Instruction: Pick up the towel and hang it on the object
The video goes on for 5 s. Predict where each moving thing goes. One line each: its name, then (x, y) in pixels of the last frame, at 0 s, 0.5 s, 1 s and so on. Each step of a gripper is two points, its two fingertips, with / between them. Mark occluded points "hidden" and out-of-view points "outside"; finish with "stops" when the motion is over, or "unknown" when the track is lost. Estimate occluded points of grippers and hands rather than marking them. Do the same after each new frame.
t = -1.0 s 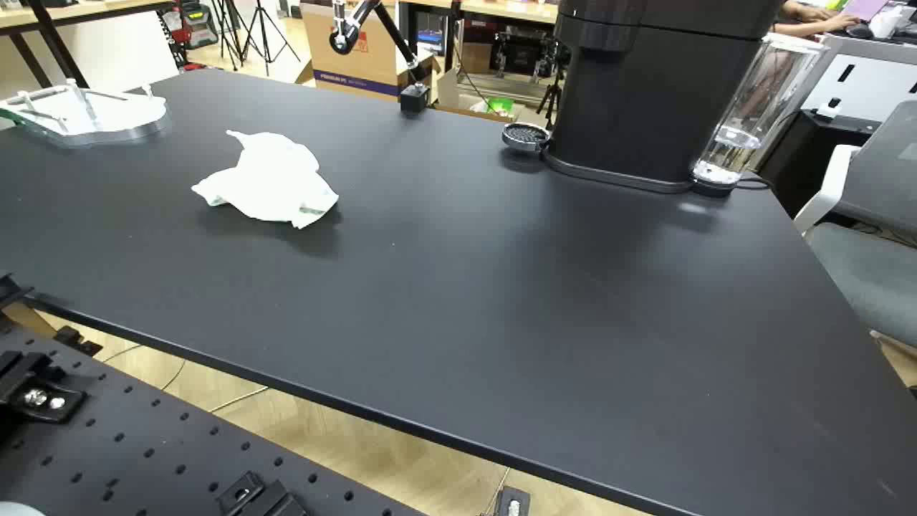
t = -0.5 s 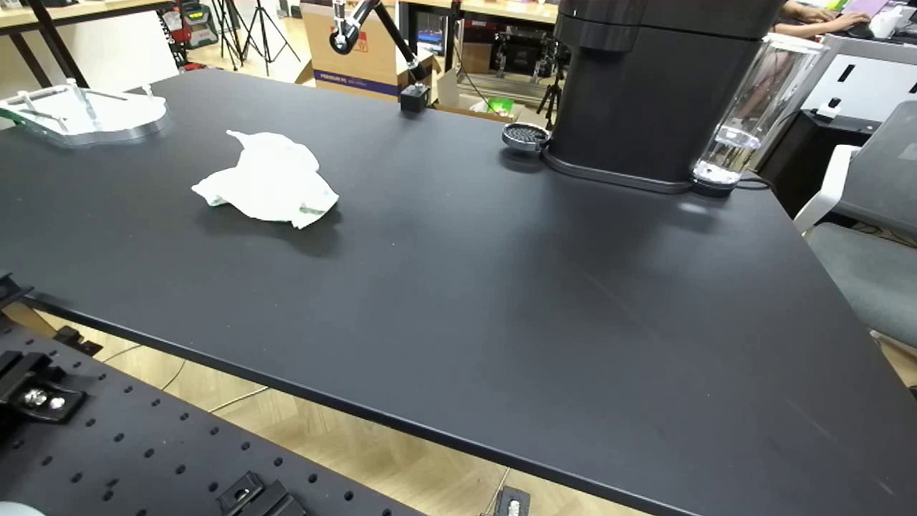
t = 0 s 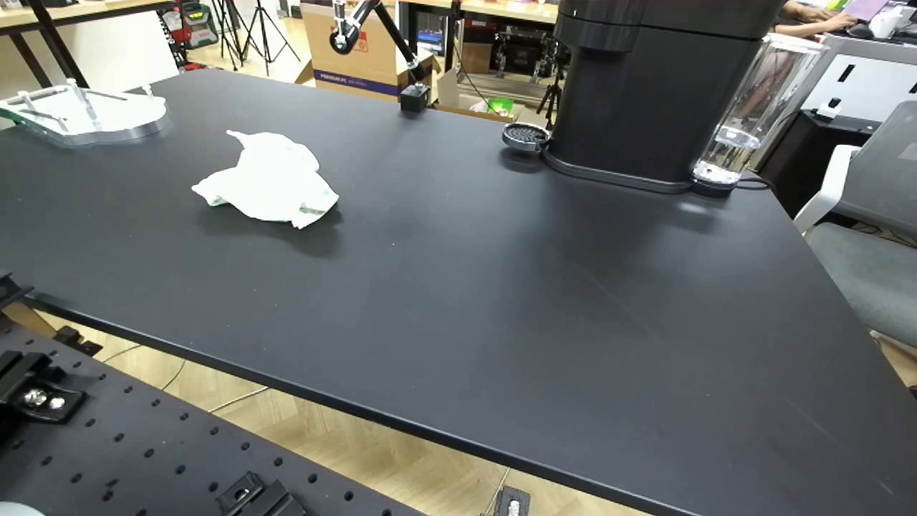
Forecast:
white towel with green pattern: (268, 179) (268, 179) (268, 179) (268, 179) (268, 179) (267, 180) (267, 180) (269, 173) (277, 134) (307, 87) (329, 58)
gripper: outside (253, 29)/(181, 13) (296, 92)/(229, 78) (313, 114)/(245, 104) (339, 152)/(277, 145) (334, 174)/(282, 168) (304, 181)/(282, 177) (282, 160)/(281, 159) (277, 86)/(276, 85) outside outside

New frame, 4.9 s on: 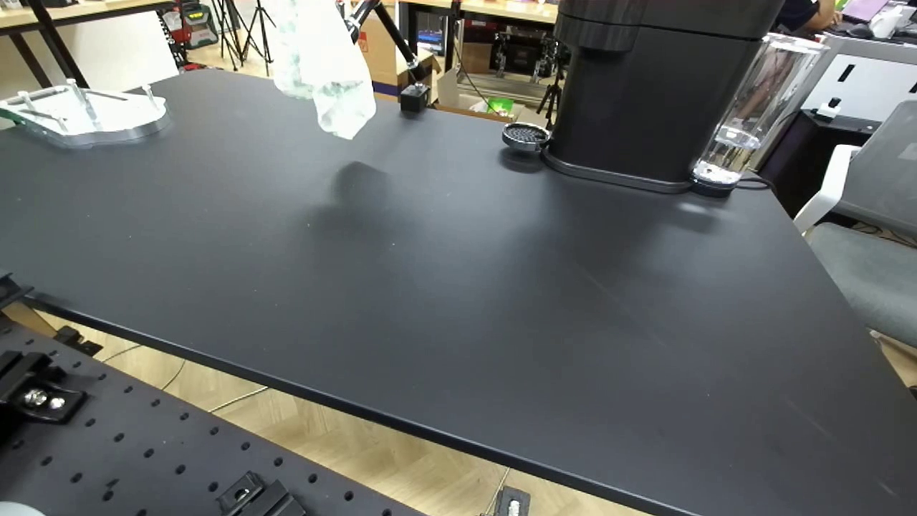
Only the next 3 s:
white towel with green pattern: (322, 60) (347, 52) (344, 53) (339, 47) (342, 40) (349, 50) (351, 50)
gripper: outside outside outside (421, 8)/(421, 8) (425, 49)/(424, 48) (428, 63)/(411, 53) (438, 17)/outside

